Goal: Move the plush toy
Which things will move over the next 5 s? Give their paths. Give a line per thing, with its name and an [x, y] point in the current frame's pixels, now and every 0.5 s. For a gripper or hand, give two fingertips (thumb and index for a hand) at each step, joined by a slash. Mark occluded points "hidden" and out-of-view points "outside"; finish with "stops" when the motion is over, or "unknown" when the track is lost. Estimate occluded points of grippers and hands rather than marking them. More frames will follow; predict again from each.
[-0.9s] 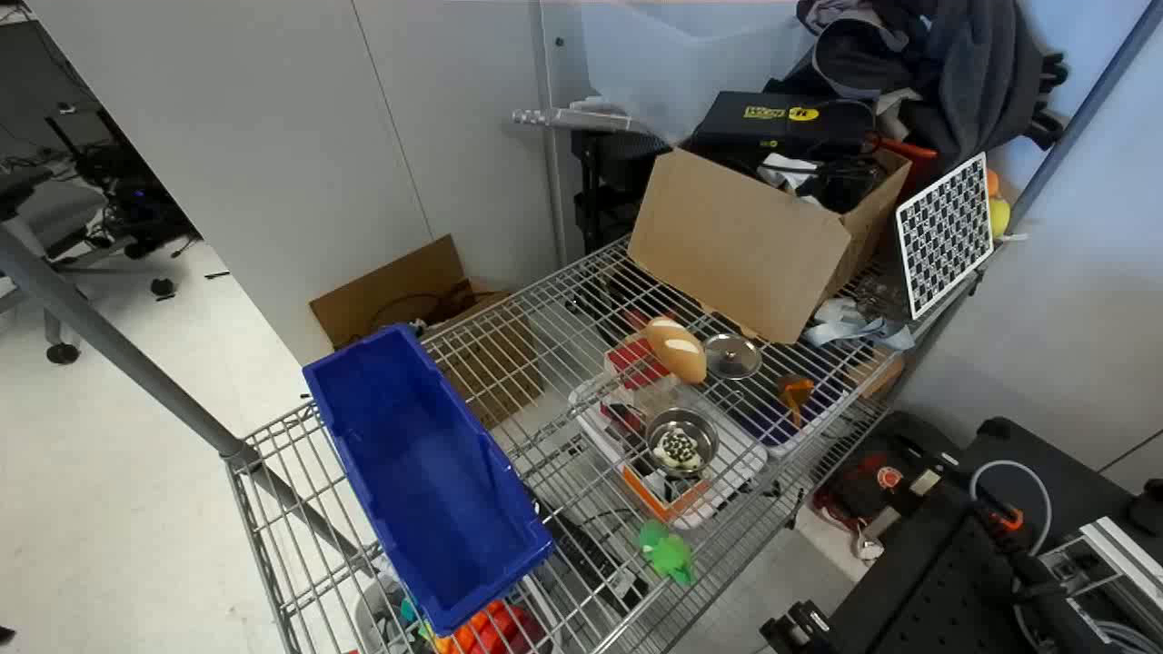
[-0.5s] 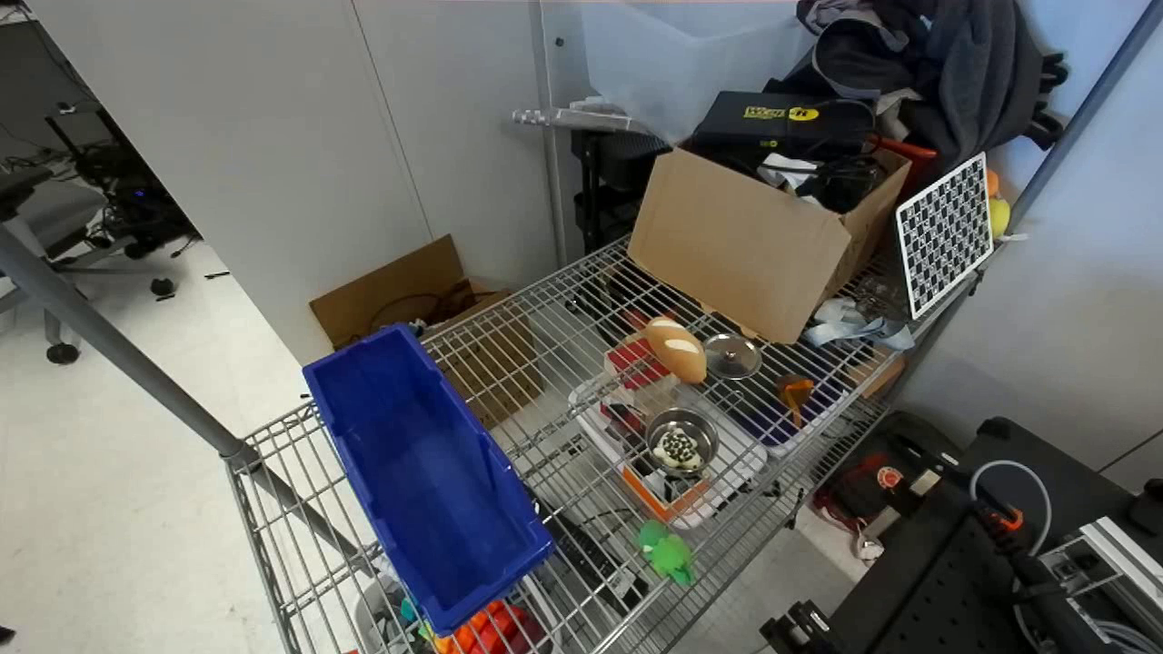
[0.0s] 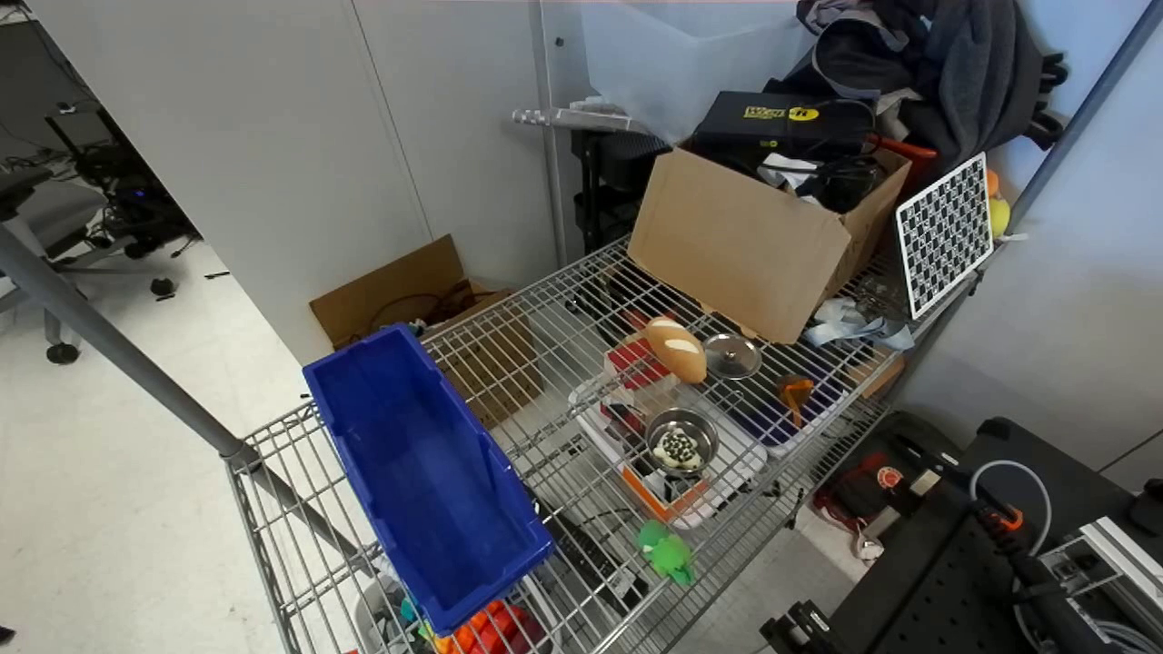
small brown plush toy: [794, 396] [794, 396] [794, 396] [793, 396] [790, 395] [786, 394] [726, 384] [653, 371] [583, 369] [566, 416] [571, 423]
human hand: outside outside outside outside outside outside outside outside [1061, 365]/[1025, 363] [1030, 394]/[996, 392] outside
gripper: outside [1065, 348]/[988, 391] [940, 340]/[861, 353] [879, 355]/[810, 356] [834, 372]/[773, 375] [798, 385]/[761, 386] [777, 372]/[764, 373] [689, 318]/[677, 317] [586, 361]/[573, 361] [574, 409]/[561, 411] [583, 389]/[538, 397]

